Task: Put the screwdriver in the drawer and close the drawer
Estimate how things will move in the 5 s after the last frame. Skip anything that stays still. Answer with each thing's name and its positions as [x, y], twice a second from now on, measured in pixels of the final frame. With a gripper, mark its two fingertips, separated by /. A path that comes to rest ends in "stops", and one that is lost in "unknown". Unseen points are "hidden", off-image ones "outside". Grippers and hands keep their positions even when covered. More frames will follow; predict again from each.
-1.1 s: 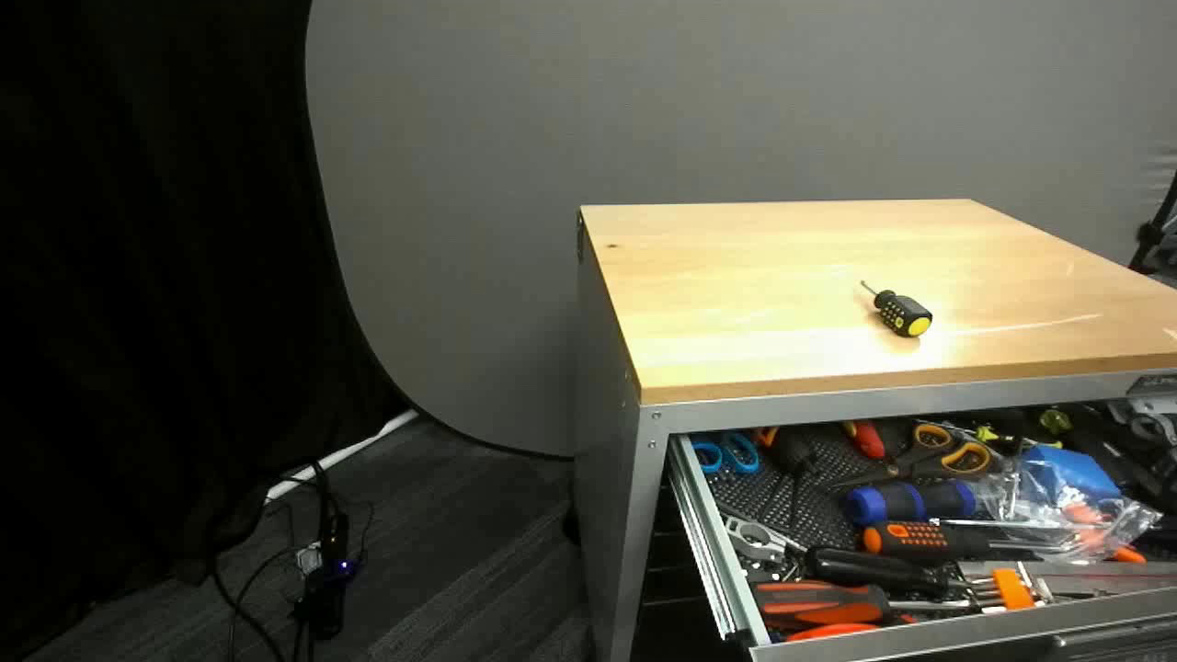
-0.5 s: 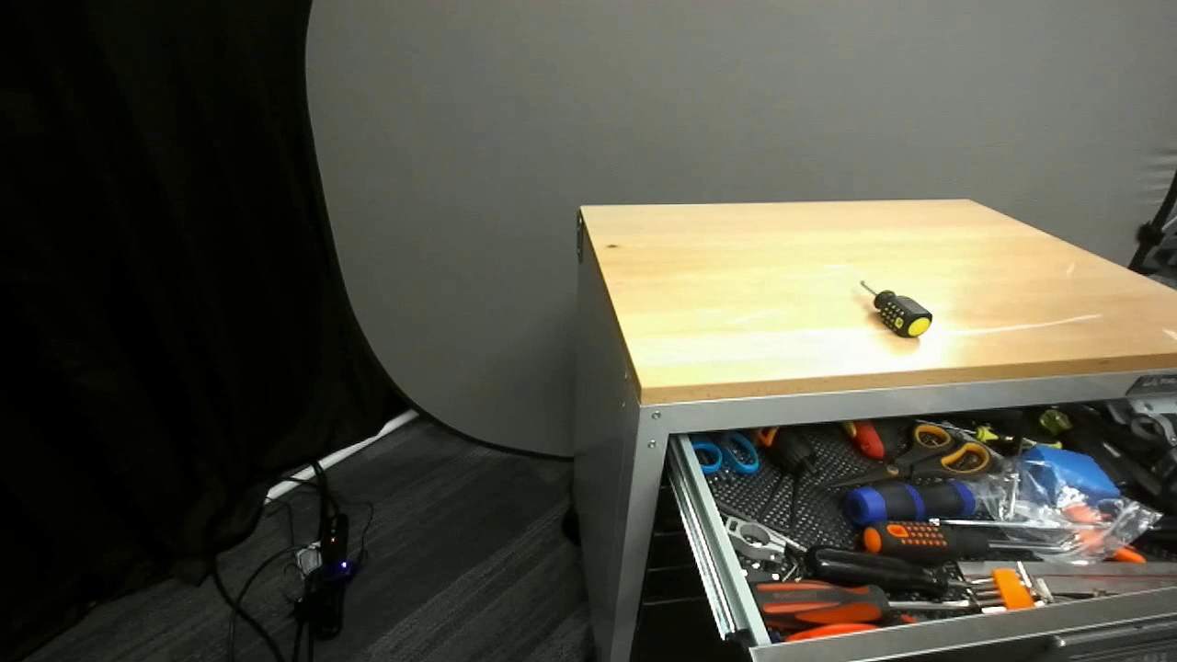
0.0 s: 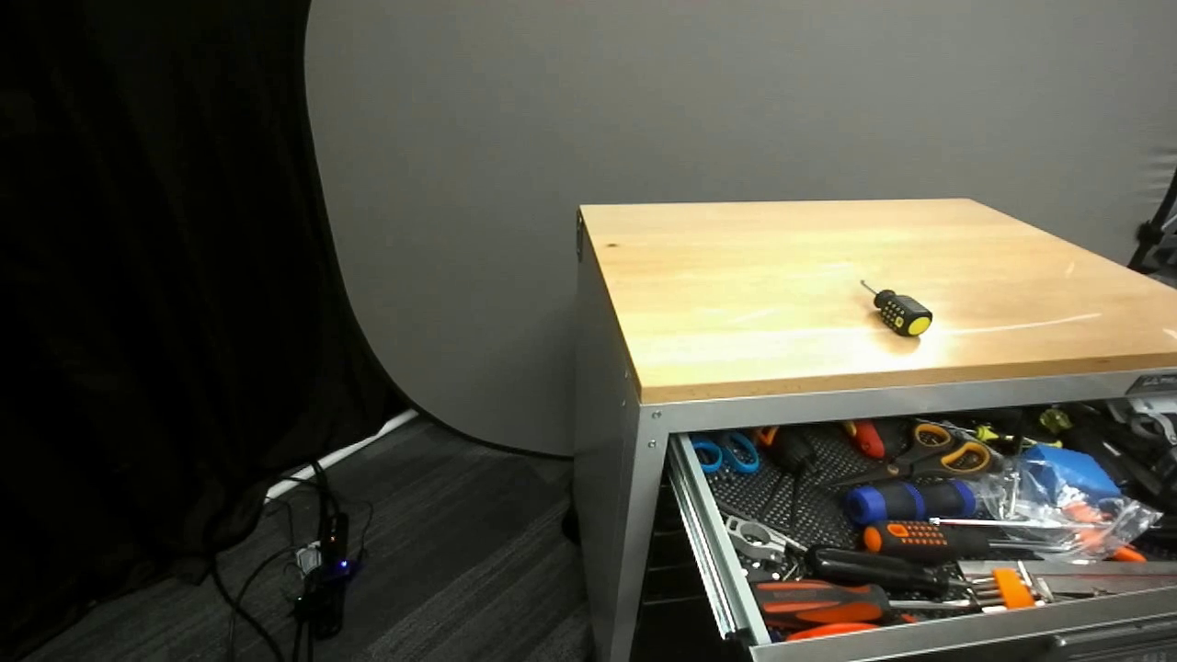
black and yellow stubby screwdriver: [899, 311] [899, 311] [899, 311] [899, 311] [899, 311] [897, 309] [917, 314] [1076, 369] [1118, 463] [1070, 519] [1048, 524]
gripper: outside outside [1124, 312]/[1036, 322] [1015, 319]/[937, 320] [944, 323]/[874, 323] [893, 315]/[859, 315] [909, 316]/[884, 315] [1101, 358]/[1069, 361] outside/[1154, 432] outside outside

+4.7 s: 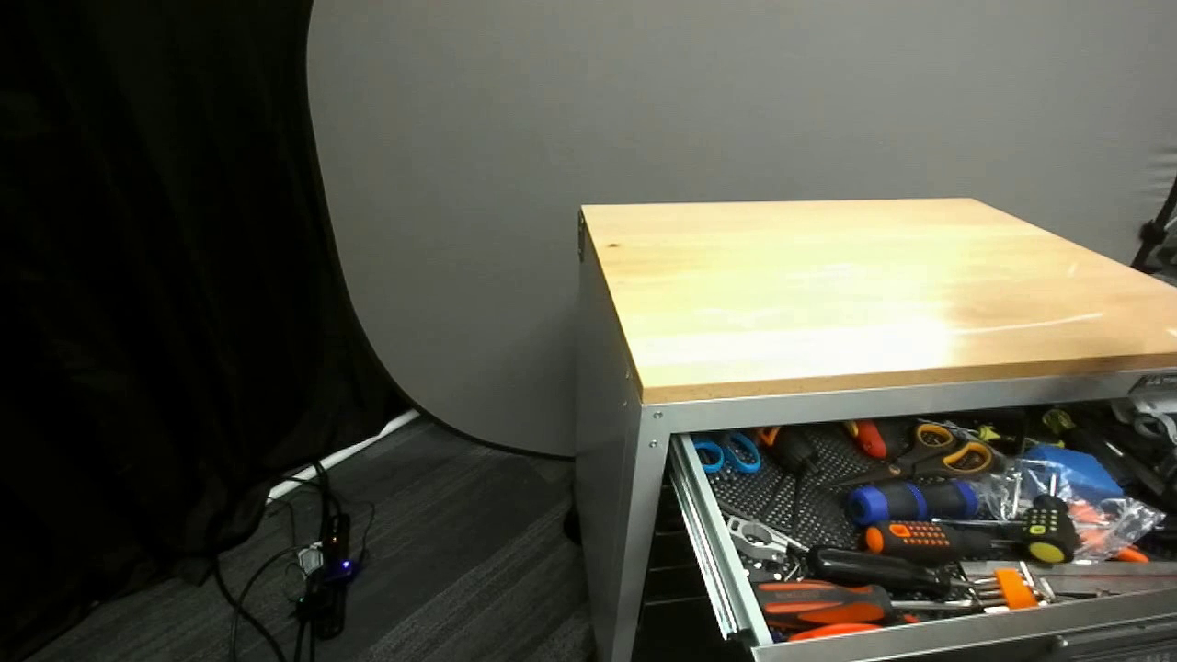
black and yellow stubby screwdriver: [1048, 524] [1048, 524] [1047, 523] [1046, 521] [1044, 518] [1016, 492] [962, 442] [923, 412] hidden hidden hidden
metal tool drawer: [960, 531] [960, 531] [959, 531] [958, 529] [957, 527] [946, 512] [924, 482] [907, 458] [896, 447] stops
gripper: outside outside outside outside outside outside outside [1145, 453]/[1144, 453] [1108, 444]/[1107, 443] [1086, 425]/[1084, 424] [1154, 440]/[1106, 430]

